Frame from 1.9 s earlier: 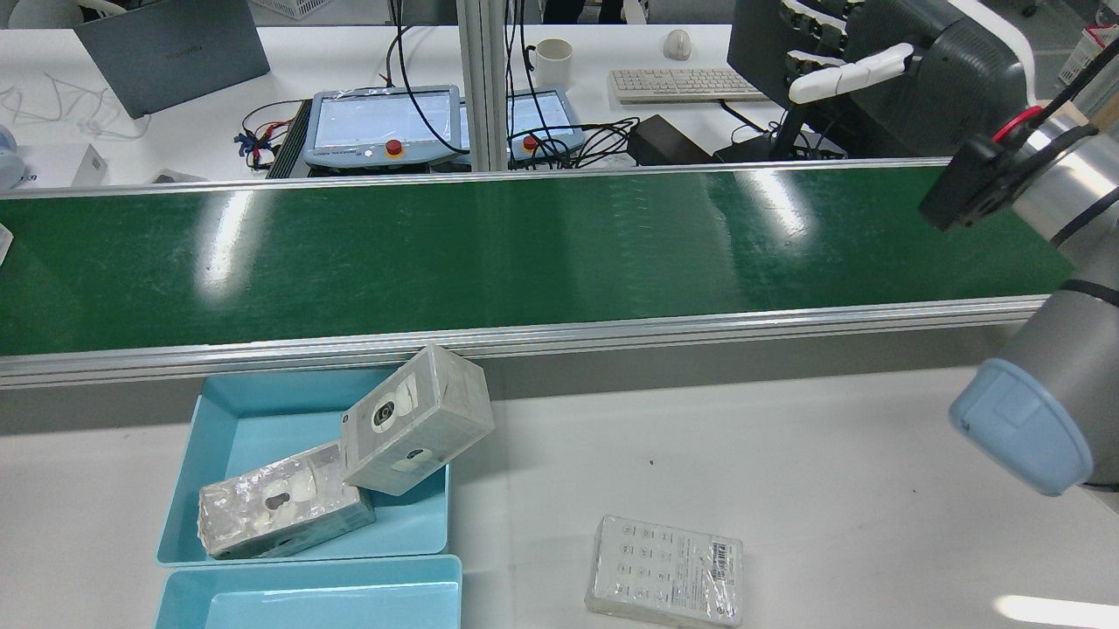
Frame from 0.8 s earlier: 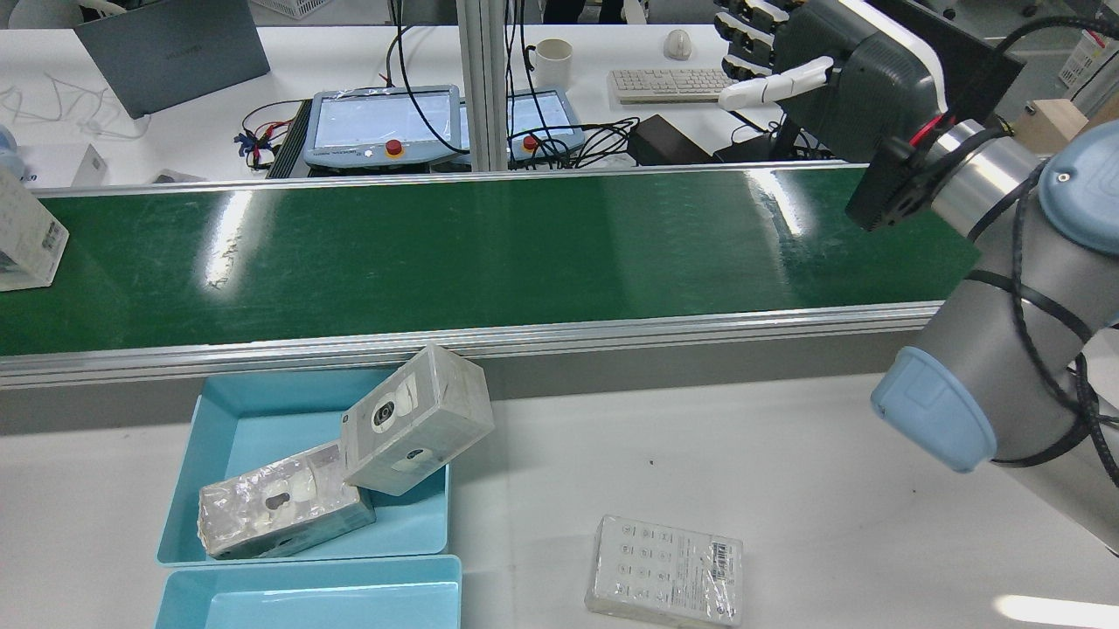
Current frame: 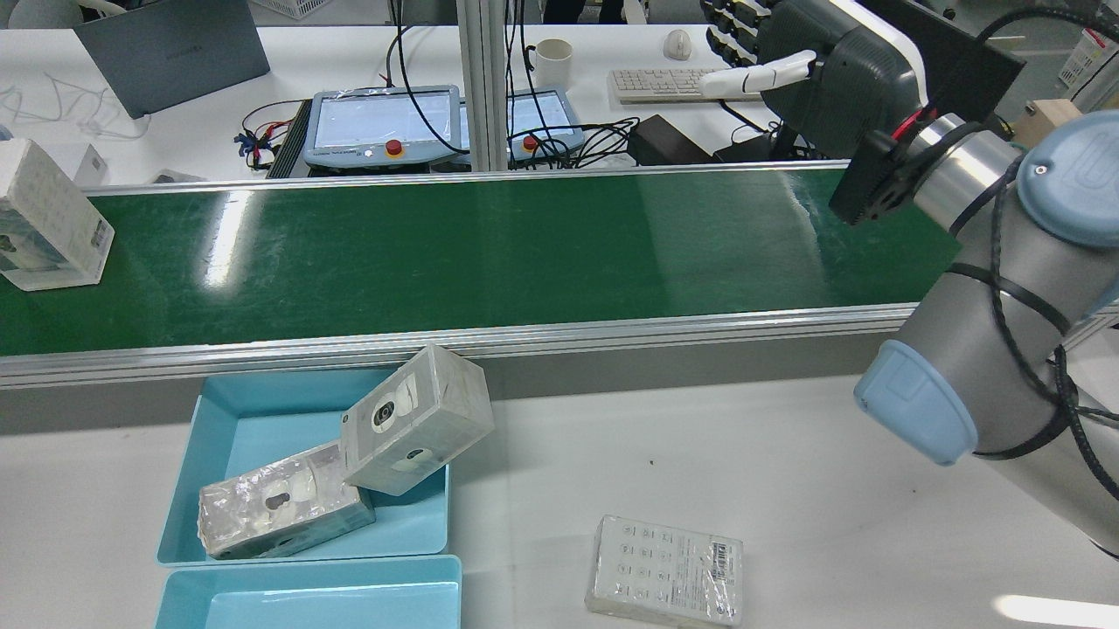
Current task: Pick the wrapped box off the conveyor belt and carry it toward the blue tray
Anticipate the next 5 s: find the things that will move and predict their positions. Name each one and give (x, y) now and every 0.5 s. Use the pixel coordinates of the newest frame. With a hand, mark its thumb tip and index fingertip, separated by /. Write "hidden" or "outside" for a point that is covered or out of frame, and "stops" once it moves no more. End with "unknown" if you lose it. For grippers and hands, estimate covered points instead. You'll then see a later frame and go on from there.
plastic-wrapped white box: (40, 215) (64, 214) (83, 212) (102, 211) (129, 211) (158, 209) (187, 208) (223, 206) (244, 205) (270, 204) (301, 203)
five-fingered robot hand: (701, 86)/(696, 0) (686, 97)/(676, 0) (673, 94)/(664, 0) (659, 99)/(649, 0) (652, 109)/(641, 0) (651, 112)/(642, 0) (651, 116)/(643, 0) (630, 156)/(632, 32) (628, 159)/(635, 53) (619, 161)/(625, 62) (602, 170)/(608, 71)

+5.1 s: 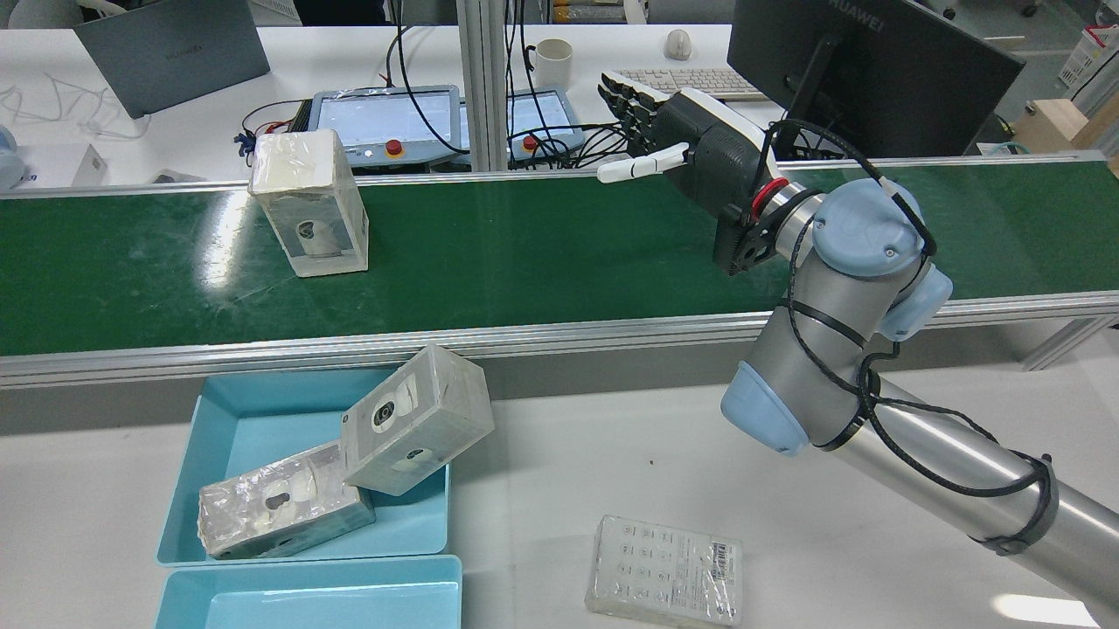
plastic-wrapped white box: (310, 203) (343, 201) (370, 199) (392, 199) (419, 198) (456, 196) (481, 194) (508, 194) (527, 194) (564, 192) (576, 204)
five-fingered robot hand: (598, 173)/(603, 73) (594, 177)/(598, 80) (591, 181)/(594, 85) (589, 184)/(591, 88) (585, 191)/(587, 95) (581, 202)/(583, 105) (579, 204)/(582, 110) (575, 208)/(579, 113) (574, 210)/(575, 115) (562, 218)/(570, 122) (573, 206)/(577, 130)

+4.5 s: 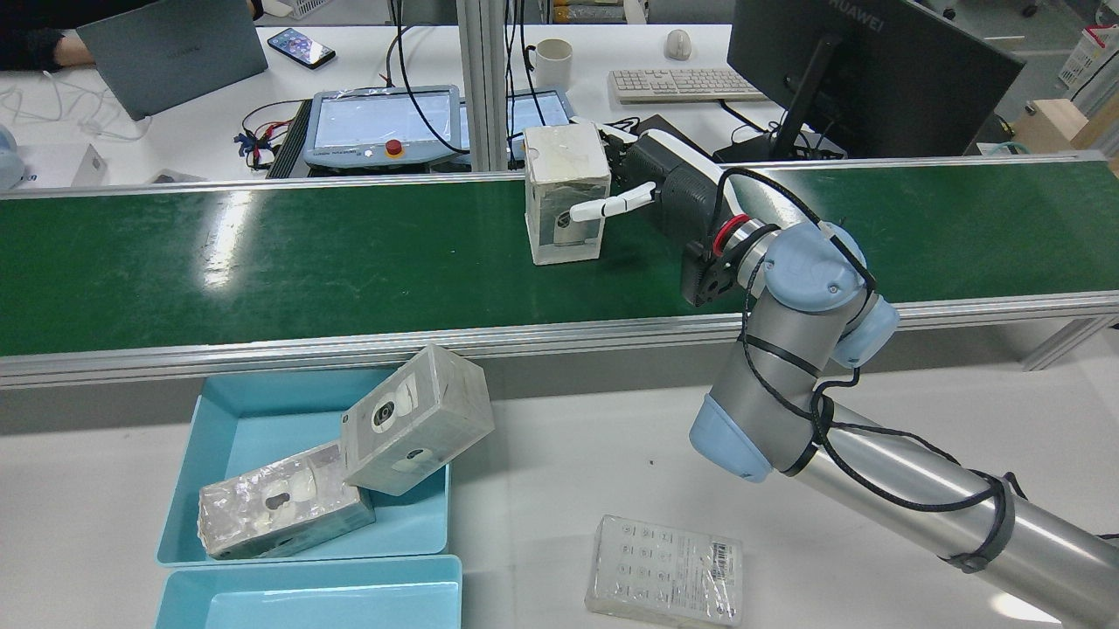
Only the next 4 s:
plastic-wrapped white box: (566, 192) (577, 205) (591, 226) (529, 219) (443, 263) (333, 400) (317, 443) (327, 440) (218, 537)
five-fingered robot hand: (561, 218)/(570, 122) (574, 205)/(578, 131) (586, 171)/(584, 143) (536, 149)/(519, 133) (450, 194)/(436, 165) (319, 342)/(328, 289) (294, 438)/(272, 322) (290, 453)/(265, 296) (303, 451)/(276, 290)

